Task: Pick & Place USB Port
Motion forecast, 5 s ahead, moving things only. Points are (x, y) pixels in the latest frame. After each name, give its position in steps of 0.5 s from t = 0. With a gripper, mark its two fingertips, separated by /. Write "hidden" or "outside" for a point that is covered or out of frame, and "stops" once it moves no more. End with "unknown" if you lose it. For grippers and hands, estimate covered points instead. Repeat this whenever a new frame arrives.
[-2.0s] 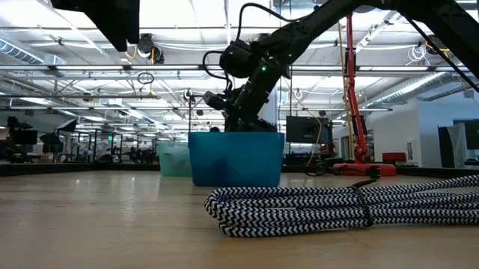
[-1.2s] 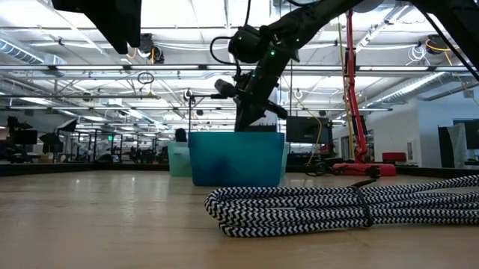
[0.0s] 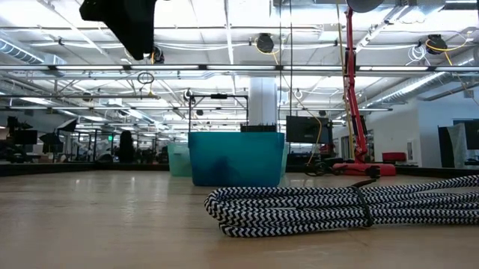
white coiled cable: hidden hidden hidden hidden (419, 117) (284, 66) (230, 114) (240, 125) hidden hidden hidden
robot's left gripper: (139, 63)/(146, 58) (187, 29)/(199, 14) outside outside outside outside outside outside outside outside outside
robot's right gripper: outside outside outside outside (453, 104)/(453, 107) (288, 82)/(290, 84) (248, 118)/(250, 119) (263, 124)/(265, 125) (266, 140)/(267, 140) (273, 155)/(279, 156) (255, 90)/(261, 94)

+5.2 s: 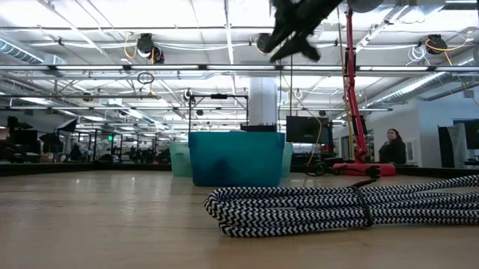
black and white braided cable: (359, 208) (359, 208) (359, 208) (355, 195) (334, 126) (313, 58) (290, 48) (253, 107) (238, 146) (244, 164) (245, 168)
robot's left gripper: outside (267, 40)/(279, 16) (372, 56)/(398, 36) (367, 148)/(406, 140) (333, 268)/outside (382, 185)/(383, 185) (305, 88)/(306, 88) (259, 108)/(260, 108) (246, 152)/(246, 152) (256, 152)/(259, 151) (258, 106)/(267, 104)
robot's right gripper: (264, 54)/(270, 61) (379, 6)/(378, 17) (457, 23)/(453, 40) outside outside outside outside outside outside outside outside

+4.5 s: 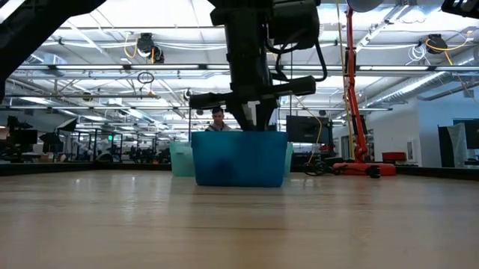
robot's left gripper: (256, 152)/(259, 151) (258, 106)/(267, 104) (264, 18)/(270, 13) (219, 35)/(220, 35) (207, 92)/(207, 92) (172, 91)/(172, 91) (155, 81)/(155, 81) (152, 77)/(152, 77) (132, 46)/(132, 46) (110, 41)/(110, 41) (102, 46)/(102, 46)
robot's right gripper: outside outside outside outside outside outside outside outside outside/(384, 2) stops

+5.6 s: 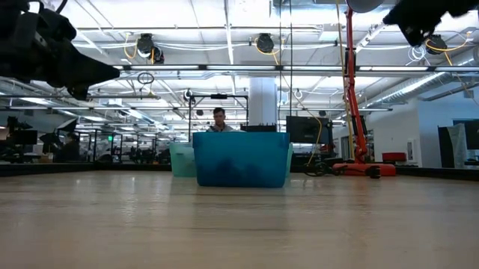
robot's right gripper: (392, 14)/(388, 20) (422, 89)/(422, 89) (426, 78)/(426, 78) (396, 89)/(396, 89) (373, 101)/(373, 101) (372, 101)/(372, 101) (367, 59)/(367, 59) stops

